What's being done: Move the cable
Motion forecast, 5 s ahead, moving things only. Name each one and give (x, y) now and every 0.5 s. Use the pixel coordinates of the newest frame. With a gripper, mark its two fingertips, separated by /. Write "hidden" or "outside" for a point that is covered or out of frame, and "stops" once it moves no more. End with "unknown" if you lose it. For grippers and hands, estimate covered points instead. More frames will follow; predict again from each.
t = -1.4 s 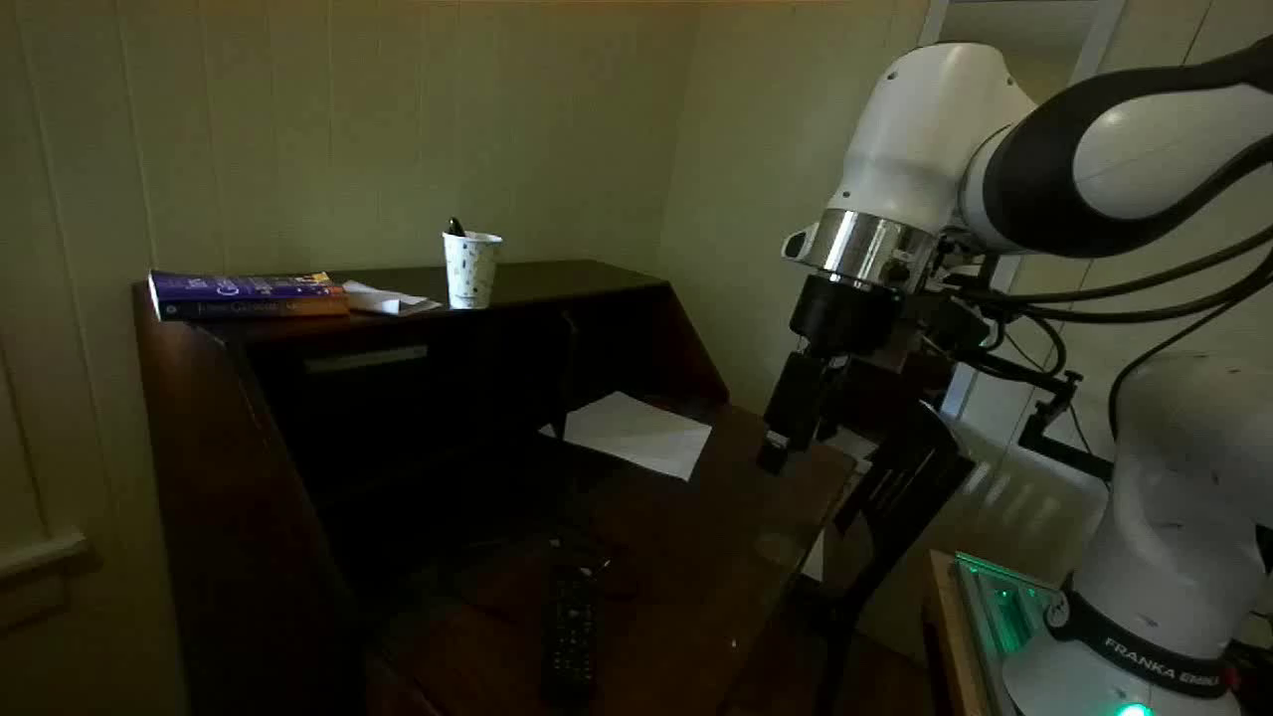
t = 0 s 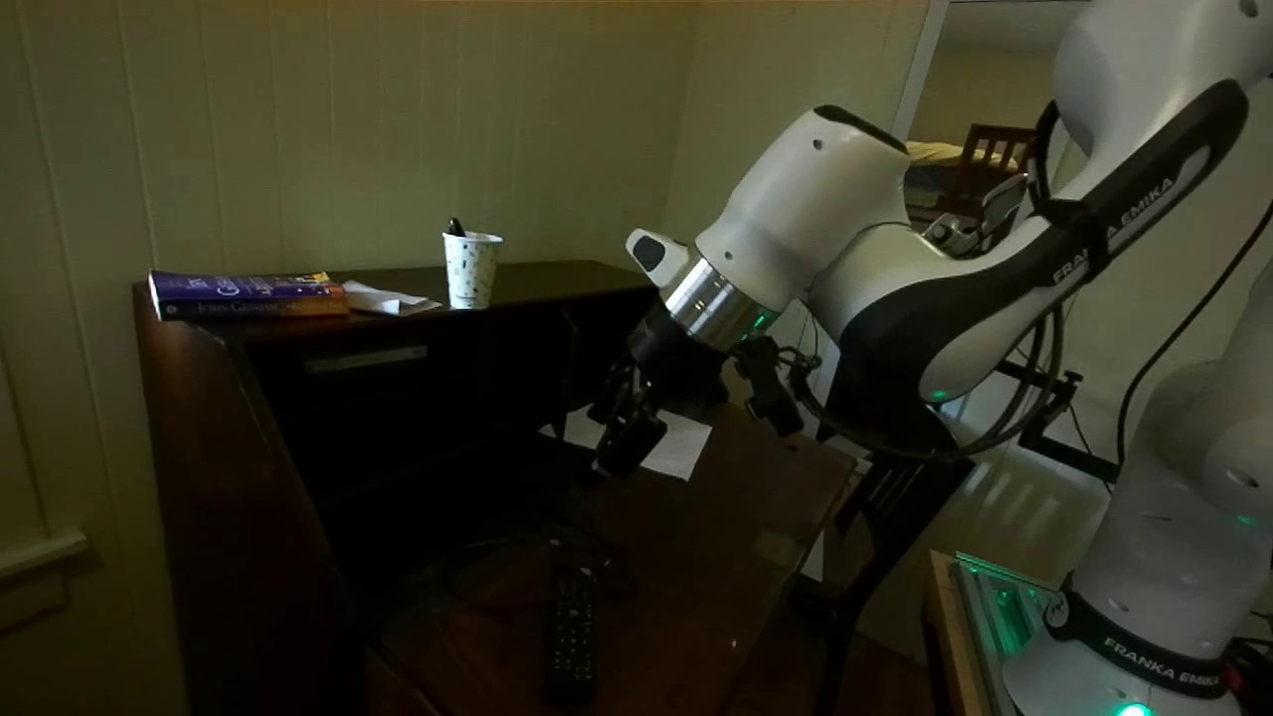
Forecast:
thin black cable: (545, 571) (545, 571) (545, 571) (545, 571) (545, 571) (545, 571) (544, 570) (539, 553) (538, 440) (557, 358) (590, 344)
gripper: (593, 421)/(583, 479) (558, 374)/(559, 445) (573, 451)/(573, 527) (568, 452)/(568, 528) (565, 472)/(568, 550) (548, 504)/(551, 553) (540, 543)/(540, 549) (529, 520)/(529, 525) (537, 336)/(536, 340) (583, 223)/(580, 226) (607, 206)/(604, 209)

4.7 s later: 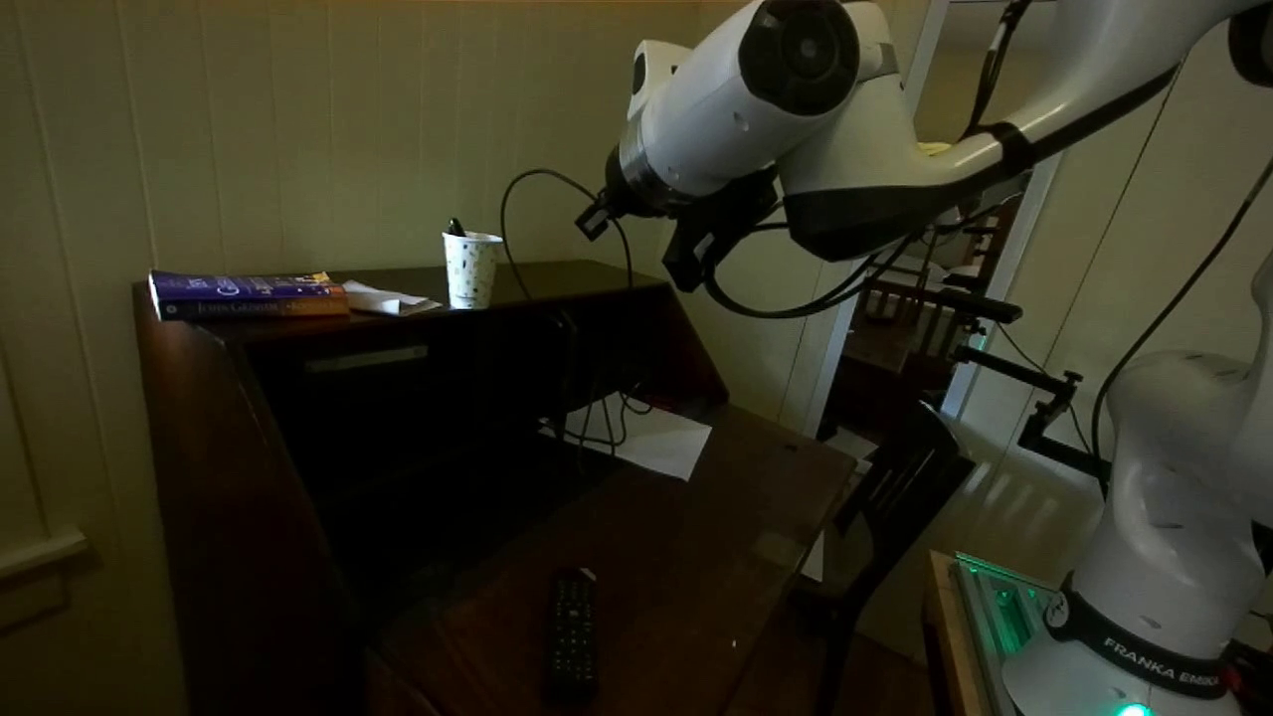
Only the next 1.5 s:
thin black cable: (577, 336) (602, 352) (618, 384) (613, 400)
gripper: (597, 208)/(594, 211) (617, 236)/(613, 238) (622, 285)/(619, 286) (613, 308)/(610, 310)

